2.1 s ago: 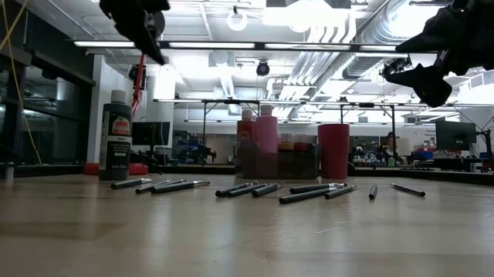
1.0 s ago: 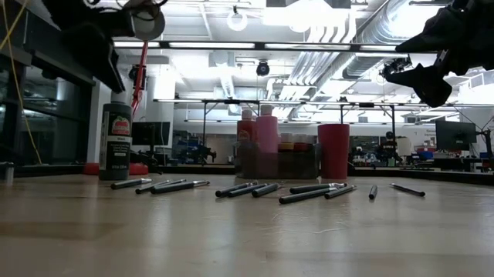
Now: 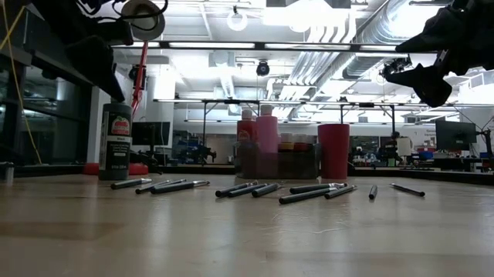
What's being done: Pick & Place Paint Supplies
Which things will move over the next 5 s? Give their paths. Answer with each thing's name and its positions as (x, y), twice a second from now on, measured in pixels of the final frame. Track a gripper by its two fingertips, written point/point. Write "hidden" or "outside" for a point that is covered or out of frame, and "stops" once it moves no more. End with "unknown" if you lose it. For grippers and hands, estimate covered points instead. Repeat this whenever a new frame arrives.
black paint bottle: (116, 137) (118, 136) (186, 107) (228, 85) (245, 102) (251, 129) (253, 142) stops
robot's left gripper: (124, 94)/(123, 93) (129, 91)/(129, 90) (183, 64)/(186, 61) (225, 41)/(228, 39) (247, 65)/(250, 64) (251, 95)/(255, 94) (256, 108)/(259, 108) (252, 98)/(259, 100) (252, 67)/(257, 66) (236, 34)/(239, 33) (190, 27)/(192, 23)
robot's right gripper: (394, 53)/(386, 80) (394, 53)/(386, 80) (394, 53)/(386, 80) (394, 53)/(386, 80) (394, 53)/(386, 80) (394, 53)/(386, 80) (394, 53)/(386, 80) (394, 53)/(386, 80) (394, 53)/(386, 80) (387, 45)/(384, 76) (367, 62)/(377, 91)

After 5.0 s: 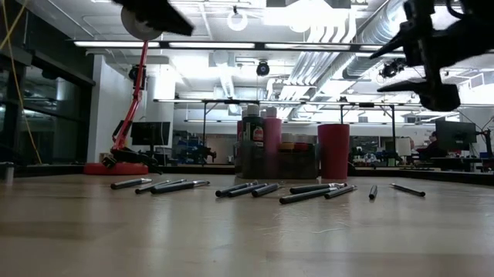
thin black paintbrush: (408, 190) (408, 190) (408, 190) (408, 190) (408, 190) (409, 190) (411, 190) (411, 188) (392, 177) (331, 112) (326, 93)
robot's left gripper: (190, 27)/(192, 23) (146, 34)/(143, 26) (142, 33)/(138, 26) (140, 39)/(135, 33) stops
robot's right gripper: (367, 62)/(377, 91) (388, 117)/(421, 127) (385, 172)/(423, 175) (377, 187)/(413, 189) (387, 191)/(415, 191) (392, 191)/(409, 191) (395, 191)/(405, 191) (398, 191)/(398, 192) (377, 172)/(377, 172) (329, 93)/(329, 93) (329, 65)/(329, 65)

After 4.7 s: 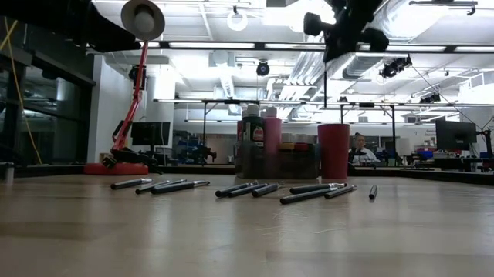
thin black paintbrush: (325, 84) (328, 101) (330, 114) (334, 147) hidden hidden hidden hidden hidden hidden hidden
thin black paintbrush: (374, 192) (374, 192) (374, 192) (374, 192) (374, 192) (374, 192) (375, 192) (377, 192) (380, 191) (366, 164) (352, 137)
robot's left gripper: (140, 39)/(135, 31) (140, 39)/(135, 31) (140, 39)/(135, 32) (139, 42)/(134, 35) (137, 47)/(131, 41) (136, 50)/(130, 44) (136, 51)/(129, 45) (134, 54)/(127, 49) stops
robot's right gripper: (325, 63)/(325, 63) (327, 80)/(327, 80) (324, 94)/(324, 94) (322, 107)/(332, 108) (349, 117)/(363, 119) (359, 139)/(376, 139) (364, 172)/(382, 170) (375, 191)/(395, 190) (376, 191)/(393, 192) (380, 191)/(380, 191) (361, 144)/(362, 144)

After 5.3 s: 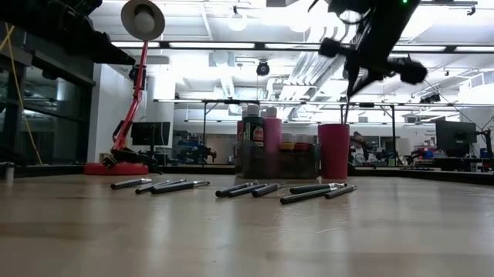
thin black paintbrush: (345, 123) (338, 120) (331, 117) (331, 120) hidden hidden hidden hidden hidden hidden hidden
robot's right gripper: (349, 96)/(350, 96) (332, 60)/(332, 60) (324, 91)/(324, 91) (324, 98)/(324, 98) (318, 105)/(328, 105) (310, 72)/(319, 80) (313, 79)/(326, 88) (335, 124)/(353, 130) (351, 172)/(373, 175) (349, 176)/(370, 179) (353, 177)/(374, 180)

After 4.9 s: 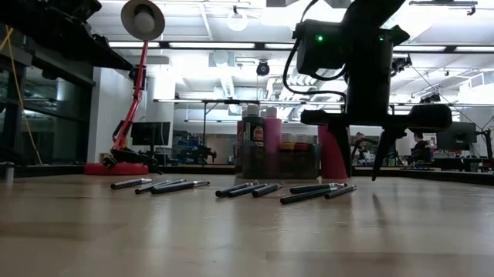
black paintbrush: (340, 192) (339, 191) (336, 191) (336, 189) (333, 183) (340, 164) (348, 136) (343, 131) (338, 127) hidden hidden
robot's right gripper: (352, 177)/(373, 179) (355, 178)/(376, 180) (355, 190)/(376, 192) (368, 192)/(369, 192) (366, 185)/(366, 185) (352, 145)/(352, 145) (351, 79)/(351, 79) (339, 57)/(339, 57) (339, 68)/(340, 68) (325, 63)/(328, 65) (318, 61)/(322, 65)

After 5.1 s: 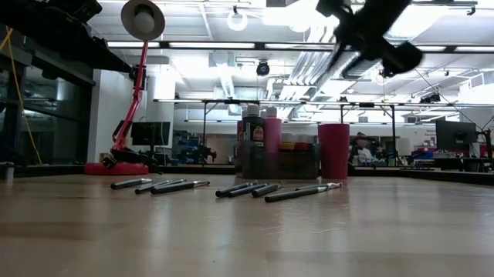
long thick black paintbrush: (301, 193) (301, 193) (301, 193) (311, 195) (337, 199) (364, 203) (425, 231) (486, 259) hidden hidden hidden
black paintbrush with silver ferrule: (318, 188) (318, 188) (318, 188) (321, 187) (327, 186) (334, 184) (330, 139) (326, 94) (335, 95) (334, 100) (329, 95)
robot's left gripper: (130, 63)/(122, 58) (130, 63)/(122, 58) (130, 63)/(122, 58) (130, 63)/(122, 59) (130, 64)/(122, 59) (129, 66)/(120, 62) (128, 66)/(120, 62) (128, 66)/(120, 62) (128, 66)/(120, 62) (121, 78)/(114, 70) (121, 77)/(116, 68)
robot's right gripper: (328, 75)/(335, 80) (334, 139)/(361, 147) (327, 172)/(351, 178) (329, 186)/(349, 191) (337, 193)/(346, 195) (338, 193)/(338, 193) (322, 146)/(322, 146) (333, 81)/(333, 81) (335, 74)/(335, 74) (328, 81)/(328, 81) (322, 78)/(323, 78)

